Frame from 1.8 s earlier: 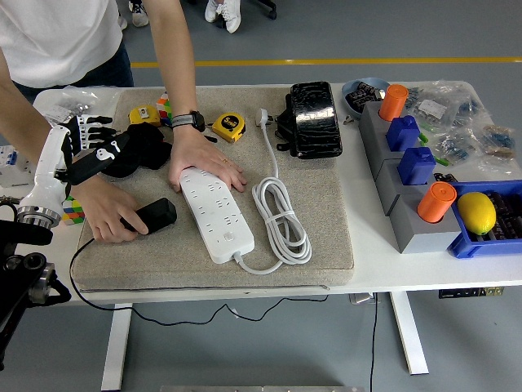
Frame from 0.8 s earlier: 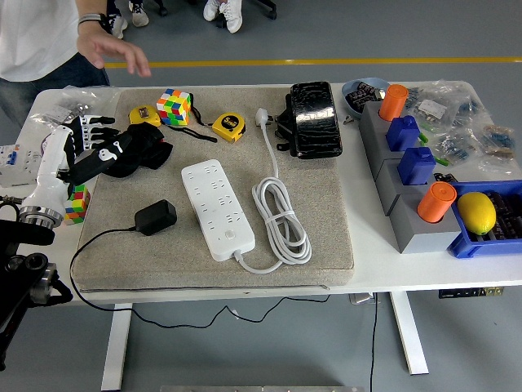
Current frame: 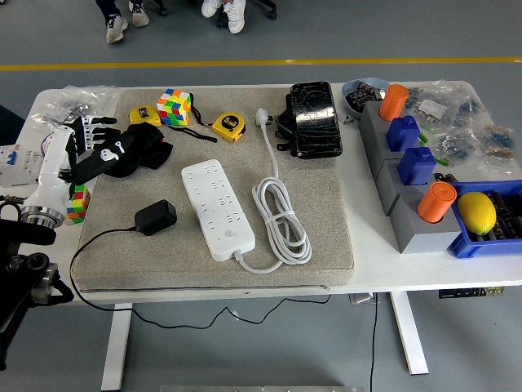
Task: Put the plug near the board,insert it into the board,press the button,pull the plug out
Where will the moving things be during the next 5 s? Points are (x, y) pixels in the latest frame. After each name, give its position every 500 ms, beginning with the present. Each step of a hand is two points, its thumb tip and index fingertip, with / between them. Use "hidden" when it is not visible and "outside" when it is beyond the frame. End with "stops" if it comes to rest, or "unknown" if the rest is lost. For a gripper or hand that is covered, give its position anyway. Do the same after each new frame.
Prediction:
black and white robot hand: (133, 137)/(117, 121) (136, 137)/(121, 121) (138, 139)/(123, 123) (139, 140)/(124, 124) (139, 140)/(124, 124) (139, 140)/(124, 123) (139, 140)/(124, 124) (145, 145)/(131, 128) (167, 180)/(152, 152) (180, 215)/(163, 177) (180, 227)/(163, 189)

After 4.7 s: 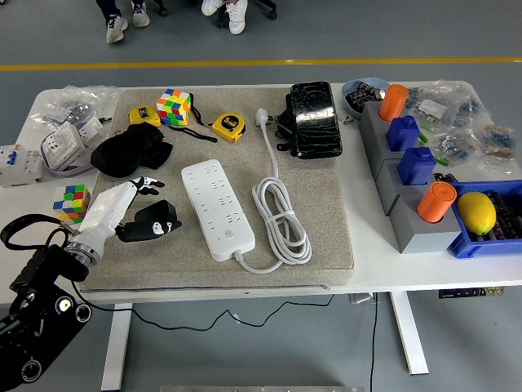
black power adapter plug: (156, 217) (156, 217) (157, 217) (168, 206) (183, 199) (192, 201) (188, 206) (187, 207) stops
black and white robot hand: (181, 224)/(164, 185) (179, 229)/(162, 193) (175, 230)/(172, 209) (188, 218)/(182, 195) (203, 212)/(195, 186) (211, 213)/(204, 185) (207, 217)/(201, 190) (207, 218)/(201, 191) (210, 221)/(201, 180) (210, 211)/(197, 167) (205, 229)/(198, 198)
human hand on the left: outside outside outside outside (143, 113)/(163, 133) (176, 142)/(206, 161) (180, 145)/(210, 162) stops
human hand on the right: outside outside outside outside (35, 52)/(44, 55) (116, 86)/(135, 86) (117, 96)/(155, 87) stops

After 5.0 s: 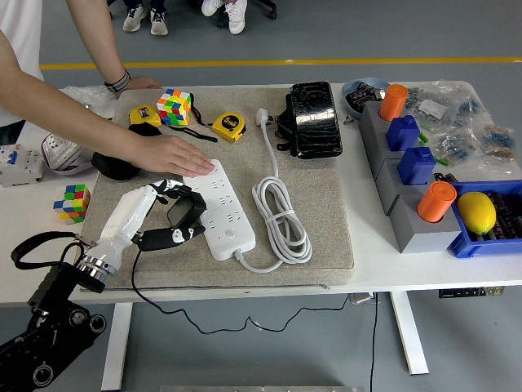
black power adapter plug: (187, 211) (189, 210) (196, 208) (203, 207) (205, 208) (204, 208) (201, 208) (197, 208) stops
white power strip: (219, 210) (221, 209) (226, 207) (232, 207) (232, 208) (231, 208) (228, 209) (224, 210) stops
black and white robot hand: (205, 229)/(198, 198) (206, 230)/(201, 197) (215, 228)/(209, 194) (223, 225)/(211, 190) (228, 219)/(214, 182) (231, 215)/(217, 178) (218, 222)/(203, 182) (222, 232)/(207, 192) (228, 230)/(213, 190) (232, 223)/(218, 181) (232, 232)/(218, 197)
human hand on the left: (182, 145)/(211, 162) (182, 145)/(212, 161) (183, 145)/(212, 161) (208, 151)/(230, 160) (208, 151)/(232, 158) (208, 151)/(233, 159) (208, 150)/(234, 160) (209, 151)/(235, 161) (209, 151)/(235, 162) (209, 151)/(236, 163) (201, 146)/(232, 161)

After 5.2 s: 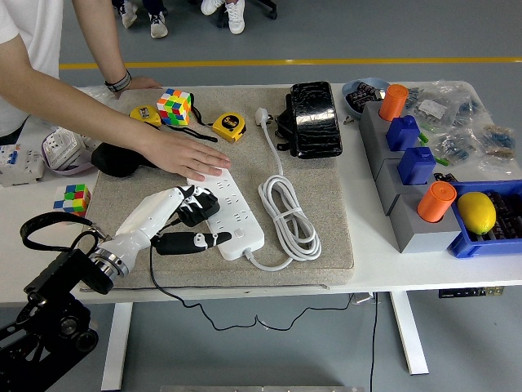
black and white robot hand: (231, 236)/(218, 204) (239, 257)/(240, 222) (230, 269)/(242, 229) (228, 273)/(242, 233) (237, 235)/(241, 198) (199, 201)/(210, 180) (192, 194)/(203, 175) (201, 198)/(211, 178) (249, 240)/(250, 215) (236, 265)/(247, 231) (231, 267)/(243, 233)

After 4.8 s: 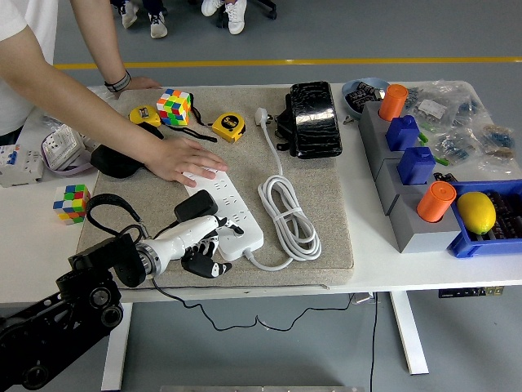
black power adapter plug: (196, 208) (196, 208) (196, 208) (196, 208) (196, 208) (196, 208) (196, 208) (197, 208) (189, 199) (174, 202) (165, 214)
black and white robot hand: (232, 265)/(243, 233) (230, 269)/(244, 234) (232, 226)/(236, 195) (228, 202)/(222, 173) (212, 217)/(203, 183) (211, 220)/(199, 183) (211, 219)/(203, 190) (212, 218)/(207, 194) (205, 209)/(197, 184) (189, 213)/(180, 186) (181, 221)/(170, 194)

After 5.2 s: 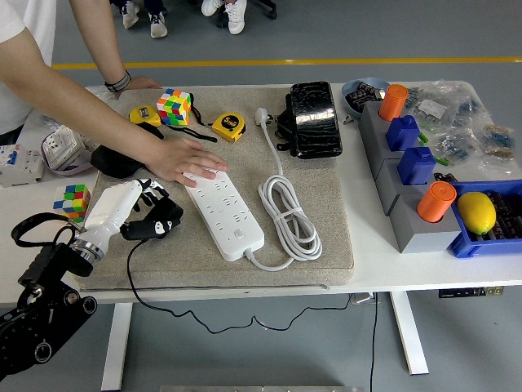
black and white robot hand: (179, 222)/(168, 195) (158, 186)/(141, 160) (94, 161)/(85, 141) (94, 165)/(84, 145) (94, 159)/(85, 140) (95, 144)/(83, 131) (95, 137)/(81, 127) stops
human hand on the left: (196, 146)/(225, 163) (196, 146)/(225, 163) (187, 135)/(215, 151) (153, 90)/(172, 107) (10, 75)/(10, 89) outside outside outside outside outside outside

